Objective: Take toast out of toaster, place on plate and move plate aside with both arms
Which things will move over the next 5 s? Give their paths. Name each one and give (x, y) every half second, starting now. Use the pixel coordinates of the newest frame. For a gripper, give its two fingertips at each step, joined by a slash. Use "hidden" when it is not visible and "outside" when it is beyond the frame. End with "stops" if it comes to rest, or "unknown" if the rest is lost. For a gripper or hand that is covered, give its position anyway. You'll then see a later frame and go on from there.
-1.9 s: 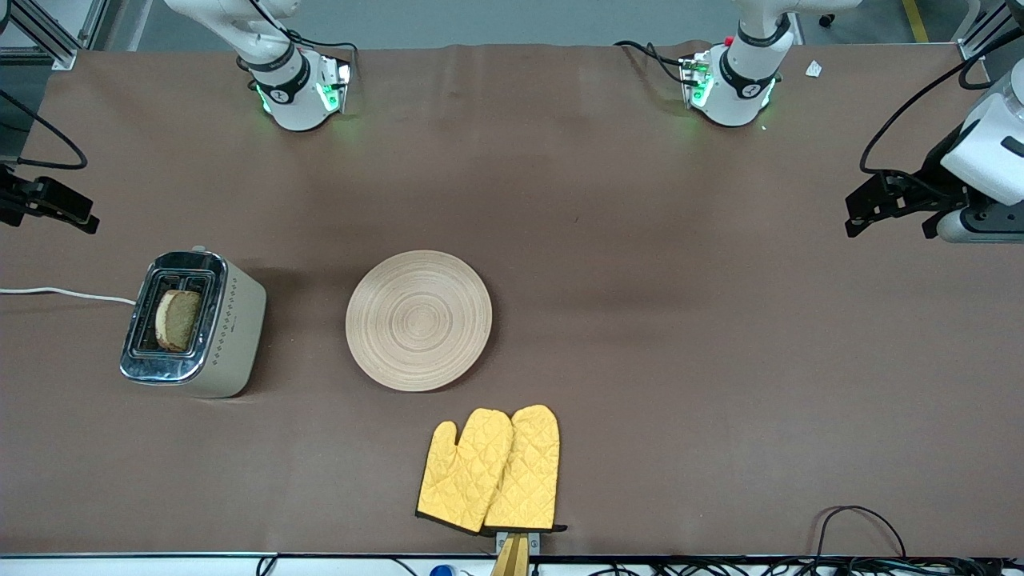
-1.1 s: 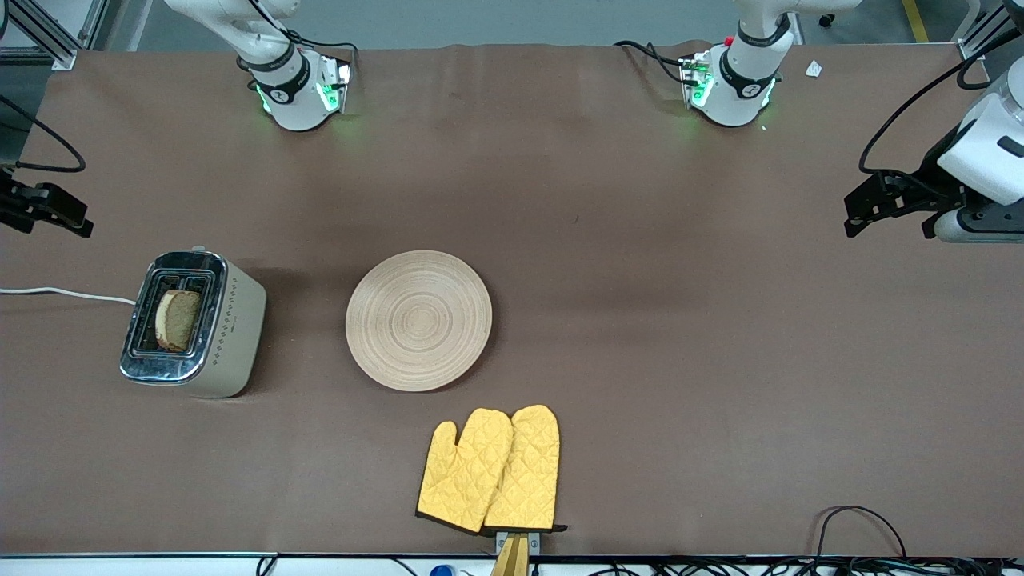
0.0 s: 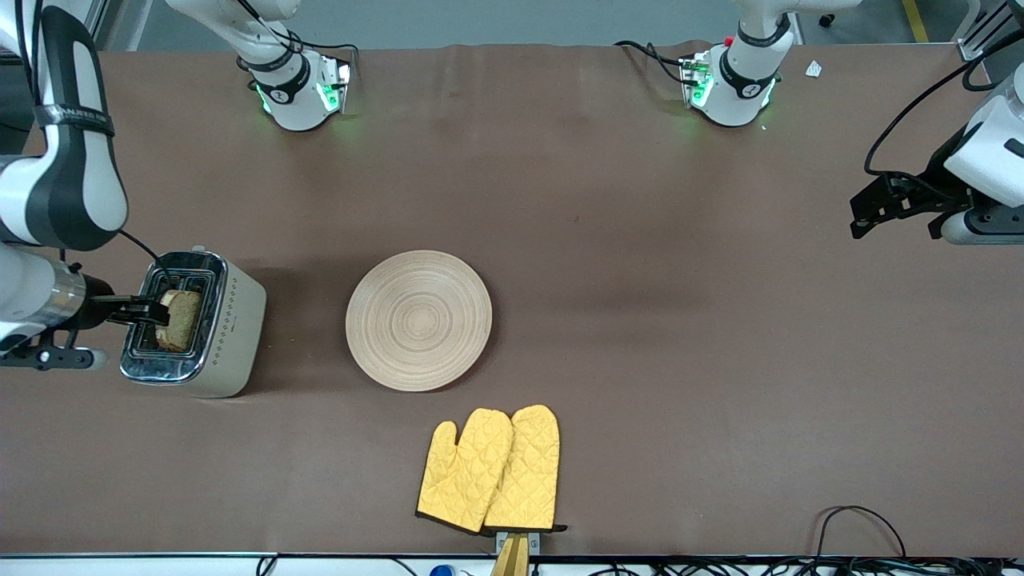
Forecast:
slice of toast: (176, 320) (175, 320) (175, 320) (166, 316) (169, 295) (243, 297) (366, 321) (416, 322) (417, 322) (399, 326) (411, 328)
robot's left gripper: (857, 233)/(928, 233) (856, 233)/(928, 233) (856, 234)/(927, 234) (856, 234)/(927, 234) (855, 234)/(927, 234) (855, 234)/(926, 234) (855, 234)/(926, 234) (850, 233)/(921, 234) (805, 225)/(870, 231) (744, 238)/(795, 245) (672, 286)/(711, 287)
robot's right gripper: (127, 319)/(164, 320) (150, 313)/(183, 314) (167, 311)/(173, 311) (145, 307)/(151, 306) (122, 273)/(128, 272) (202, 275)/(205, 275) (348, 305)/(351, 305) (408, 307)/(411, 307) (396, 307)/(399, 307) (371, 315)/(373, 315) (364, 320)/(388, 315)

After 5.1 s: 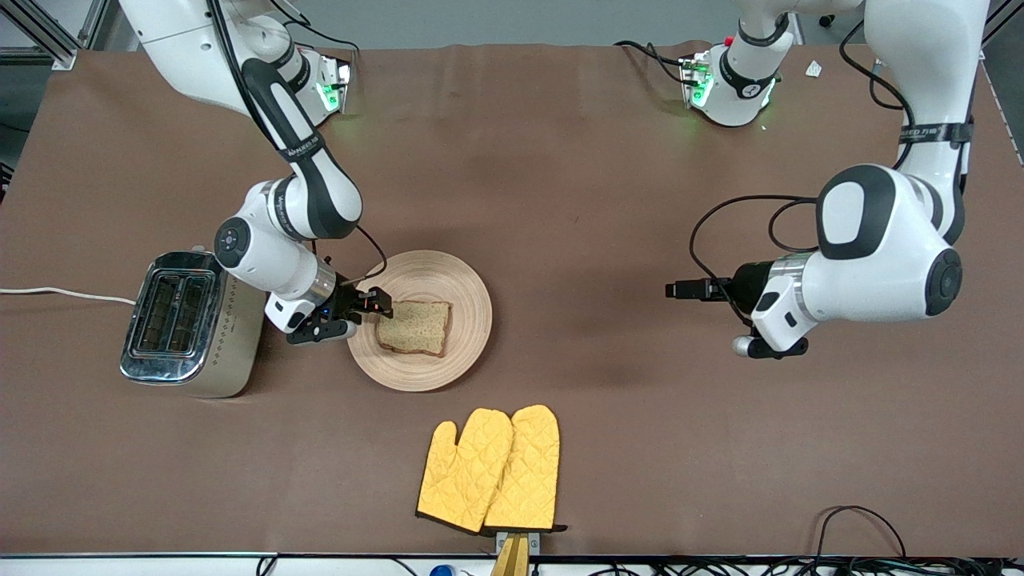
slice of toast: (413, 328) (413, 328) (413, 328) (413, 328) (410, 328) (406, 332) (421, 343) (517, 346) (660, 330) (731, 329) (734, 333)
round wooden plate: (419, 320) (419, 320) (419, 320) (419, 320) (416, 320) (411, 324) (425, 335) (525, 339) (670, 323) (743, 321) (746, 326)
robot's left gripper: (668, 291)/(706, 291) (658, 295)/(696, 294) (575, 297)/(611, 297) (475, 313)/(509, 313) (457, 322)/(488, 323) (463, 324)/(470, 324) (476, 338)/(480, 338) (585, 350)/(588, 351) (743, 337)/(744, 339) (814, 331)/(815, 332) (814, 337)/(814, 341)
robot's right gripper: (361, 320)/(389, 314) (342, 313)/(379, 306) (260, 310)/(299, 303) (130, 311)/(175, 308) (75, 257)/(129, 255) (41, 221)/(104, 223) (69, 216)/(132, 220) (65, 216)/(128, 220) (59, 216)/(123, 220) (54, 219)/(118, 223) (47, 229)/(113, 234)

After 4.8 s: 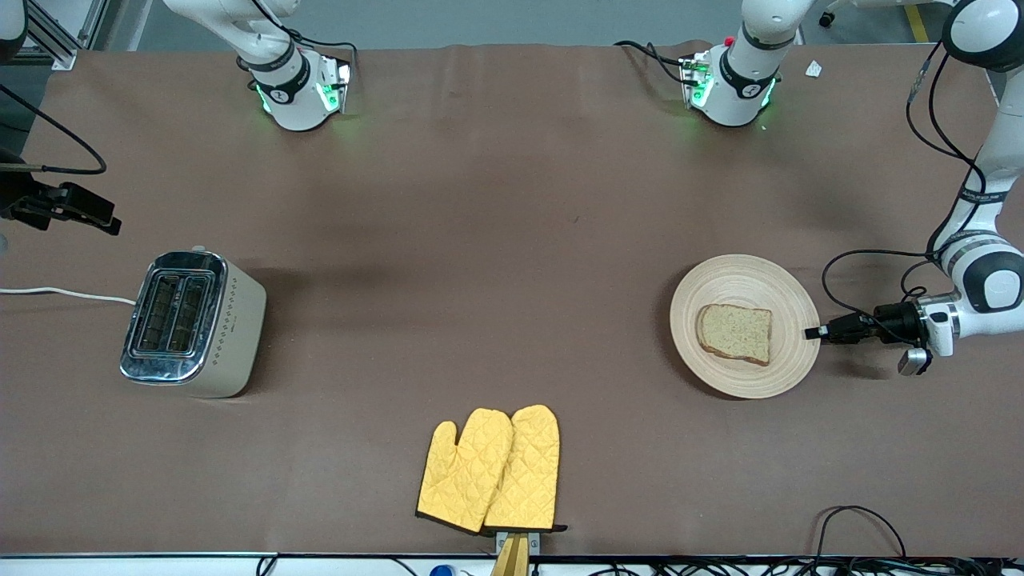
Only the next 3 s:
robot's left gripper: (809, 336)/(809, 337) (852, 331)/(854, 341) (868, 338)/(896, 361) (772, 308)/(829, 330) (772, 256)/(843, 267) (818, 249)/(891, 256) (862, 223)/(933, 229)

